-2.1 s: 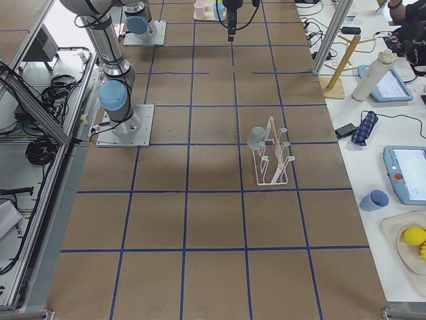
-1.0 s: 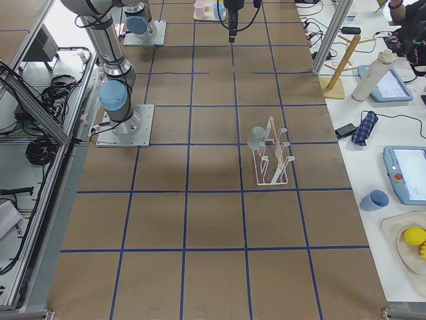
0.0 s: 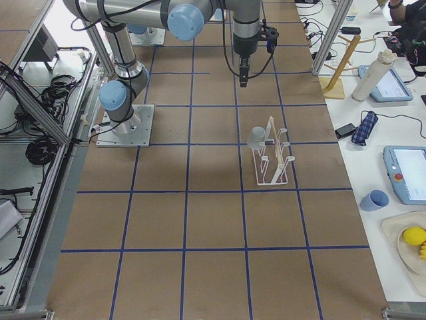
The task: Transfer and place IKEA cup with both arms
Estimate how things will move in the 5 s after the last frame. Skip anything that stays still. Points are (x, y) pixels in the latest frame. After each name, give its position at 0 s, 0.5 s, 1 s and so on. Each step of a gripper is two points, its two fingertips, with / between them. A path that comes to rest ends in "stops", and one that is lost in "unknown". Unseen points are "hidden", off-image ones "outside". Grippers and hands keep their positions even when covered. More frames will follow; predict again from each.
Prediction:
pale grey plastic cup: (256, 138) (256, 138) (256, 138) (256, 138) (256, 138) (256, 138) (256, 138) (256, 138) (256, 135) (252, 119) (250, 109)
robot's right gripper: (245, 68)/(244, 85) (250, 96)/(251, 114) (255, 114)/(257, 131) (256, 120)/(259, 137) (257, 122)/(259, 139) (256, 124)/(258, 140) (256, 126)/(258, 140) (256, 128)/(258, 140) (257, 126)/(258, 138) (256, 112)/(257, 124) (248, 86)/(249, 100)

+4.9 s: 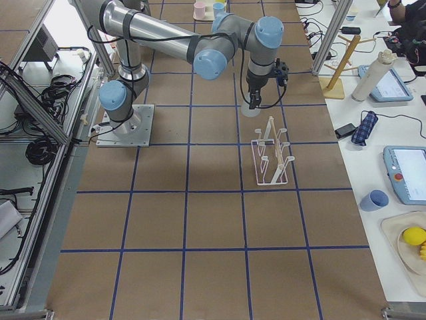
robot's left gripper: outside outside (220, 1)/outside (220, 15)/(224, 1) (223, 14)/outside (227, 14)/outside (227, 13)/outside (226, 10)/outside (227, 5)/outside (227, 0)/outside outside
robot's right gripper: (251, 94)/(252, 107) (245, 66)/(244, 81) (247, 40)/(244, 55) (246, 12)/(241, 27) outside/(234, 9) outside/(228, 5) outside/(226, 5) outside/(226, 5) outside/(226, 5) outside/(225, 9) outside/(226, 9)

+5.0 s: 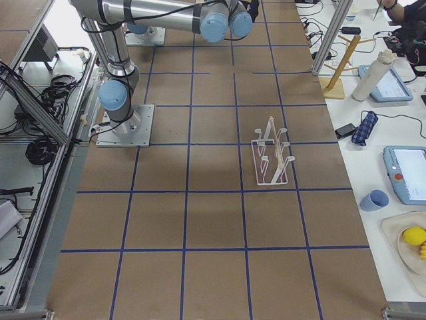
robot's left gripper: outside (226, 1)/(226, 1) (221, 10)/(221, 9) (208, 5)/(208, 5) outside outside outside outside outside outside outside
robot's right gripper: outside/(226, 9) outside/(230, 14) (225, 19)/(222, 41) (221, 52)/(218, 70) (227, 60)/(226, 74) (235, 45)/(234, 58) (235, 38)/(235, 51) (233, 35)/(233, 48) stops

